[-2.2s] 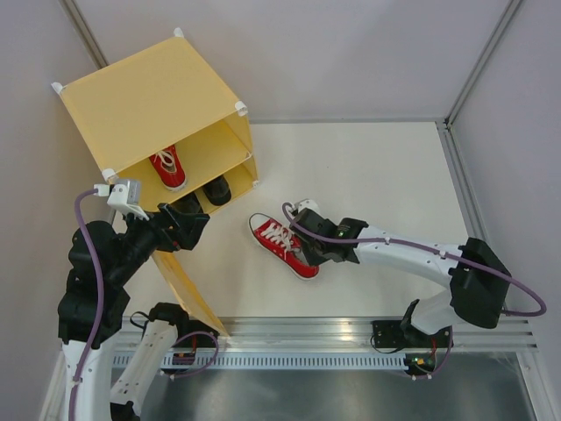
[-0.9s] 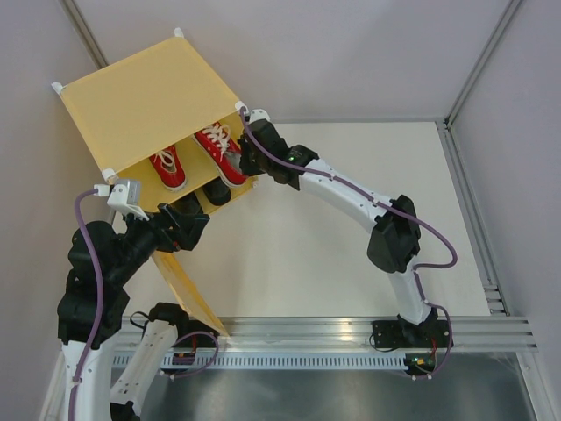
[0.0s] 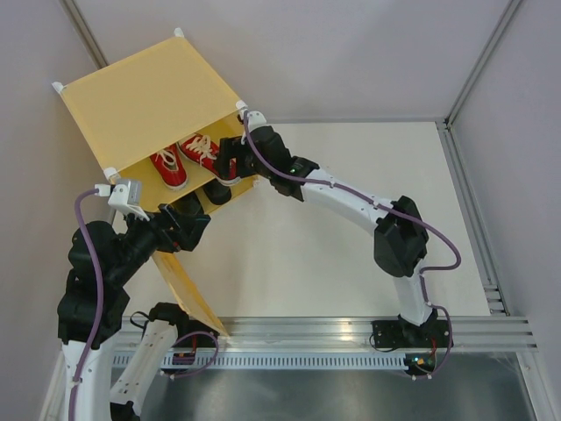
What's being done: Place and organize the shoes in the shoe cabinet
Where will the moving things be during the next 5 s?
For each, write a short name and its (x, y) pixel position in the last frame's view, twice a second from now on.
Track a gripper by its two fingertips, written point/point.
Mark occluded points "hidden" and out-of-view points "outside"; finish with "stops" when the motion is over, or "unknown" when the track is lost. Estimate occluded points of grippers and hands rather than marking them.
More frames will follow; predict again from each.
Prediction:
red sneaker: (208, 158) (208, 157) (208, 156) (206, 155) (200, 151) (194, 146) stops
robot's right gripper: (214, 166)/(239, 159) (223, 183)/(245, 167) (219, 183)/(240, 167) (220, 177)/(235, 167) (208, 174)/(225, 165) (199, 168)/(217, 161) (194, 167)/(215, 157) (196, 168)/(220, 156) (214, 172)/(219, 169) (207, 167)/(212, 164) (206, 163)/(212, 160)

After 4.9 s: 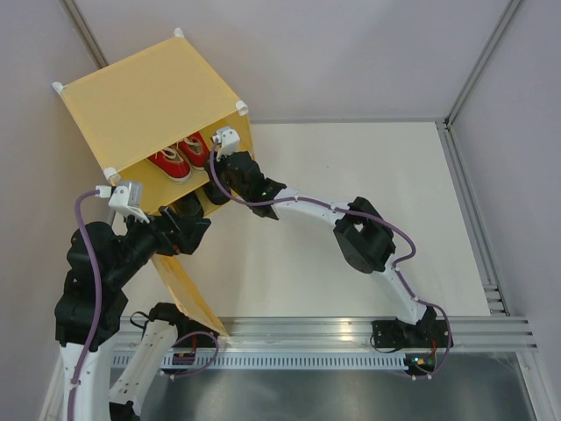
yellow cabinet door: (174, 272) (174, 272) (174, 272) (190, 248) (206, 222) (209, 210) (209, 192) (204, 180) (201, 176) stops
robot's left gripper: (180, 218)/(208, 219) (180, 218)/(207, 219) (180, 218)/(207, 220) (171, 212)/(199, 214) (126, 225)/(158, 220) (158, 238)/(187, 229) (171, 205)/(196, 190) (168, 194)/(187, 173) (166, 193)/(181, 168) (167, 193)/(182, 168) (148, 195)/(170, 178)
robot's right gripper: (205, 163)/(211, 161) (205, 162)/(211, 159) (205, 170)/(217, 164) (212, 168)/(237, 149) (276, 203)/(301, 182) (346, 212)/(378, 200) (376, 221)/(408, 216) (390, 225)/(423, 222) (399, 224)/(432, 222) (413, 222)/(446, 223) (428, 220)/(462, 223)

